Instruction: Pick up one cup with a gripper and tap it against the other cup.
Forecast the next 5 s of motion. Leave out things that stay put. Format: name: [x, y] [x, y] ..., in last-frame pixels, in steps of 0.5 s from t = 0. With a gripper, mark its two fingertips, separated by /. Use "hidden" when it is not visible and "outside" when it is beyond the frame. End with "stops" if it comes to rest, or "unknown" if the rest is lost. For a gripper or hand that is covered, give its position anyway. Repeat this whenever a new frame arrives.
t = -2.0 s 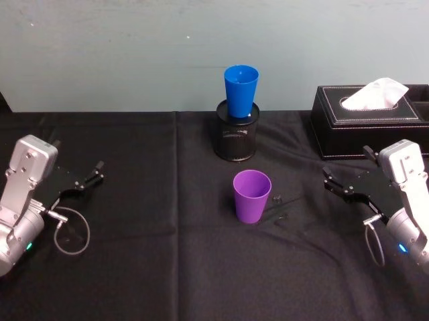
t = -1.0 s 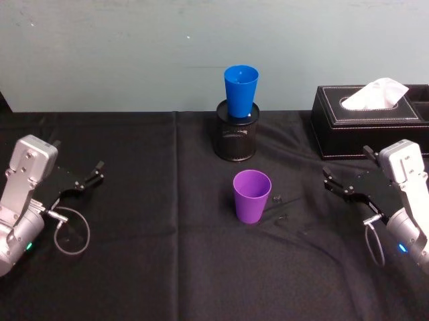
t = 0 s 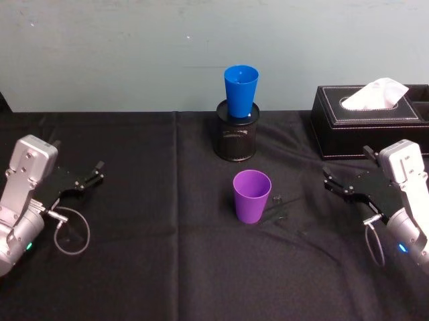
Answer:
purple plastic cup: [251, 195] [251, 195] [251, 195] [252, 195] [252, 195] [249, 195] [249, 195] [248, 195] [247, 192] [253, 172] [259, 146]
robot's right gripper: [327, 170]/[365, 150] [327, 170]/[365, 150] [294, 207]/[326, 180] [263, 218]/[292, 191] [248, 206]/[276, 182] [235, 202]/[263, 178] [229, 200]/[257, 176] [229, 200]/[257, 176] [232, 197]/[253, 178] [239, 170]/[261, 151] [242, 143]/[265, 125]

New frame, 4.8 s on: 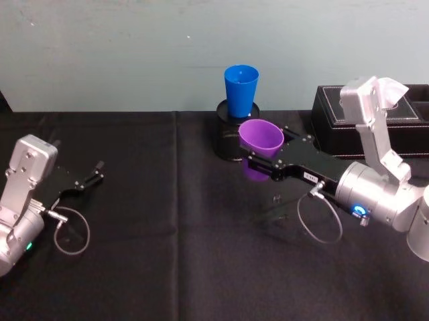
purple plastic cup: [259, 149] [257, 142] [257, 142] [257, 142] [257, 142] [257, 142] [257, 142] [257, 142] [255, 142] [247, 131] [244, 118]
robot's right gripper: [243, 148]/[266, 129] [240, 141]/[263, 123] [241, 140]/[263, 122] [241, 140]/[264, 122] [241, 140]/[264, 122] [241, 140]/[264, 122] [241, 140]/[264, 122] [241, 140]/[264, 122] [239, 140]/[261, 122] [232, 130]/[254, 115] [229, 114]/[252, 101]

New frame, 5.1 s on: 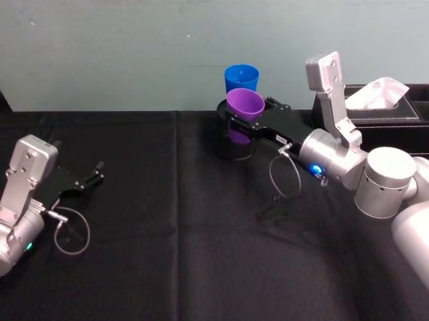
purple plastic cup: [243, 115] [244, 106] stops
robot's right gripper: [229, 112]/[251, 99] [229, 100]/[251, 88] [229, 96]/[251, 85] stops

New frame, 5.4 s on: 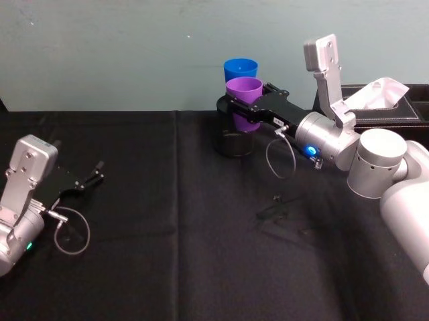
purple plastic cup: [245, 103] [245, 103] [243, 109] [244, 138] [247, 177] [248, 191] [248, 199] [247, 206] stops
robot's right gripper: [229, 96]/[251, 85] [229, 96]/[251, 85] [226, 101]/[248, 89] [227, 130]/[248, 115] [232, 177]/[252, 159] [229, 197]/[248, 179] [230, 201]/[249, 183] [227, 205]/[253, 181] [226, 197]/[253, 171] [251, 158]/[285, 140] [285, 164]/[322, 156]

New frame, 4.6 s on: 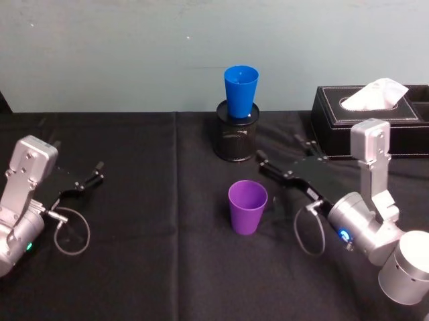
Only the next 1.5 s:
robot's right gripper: [261, 153]/[297, 138] [285, 164]/[322, 156] stops

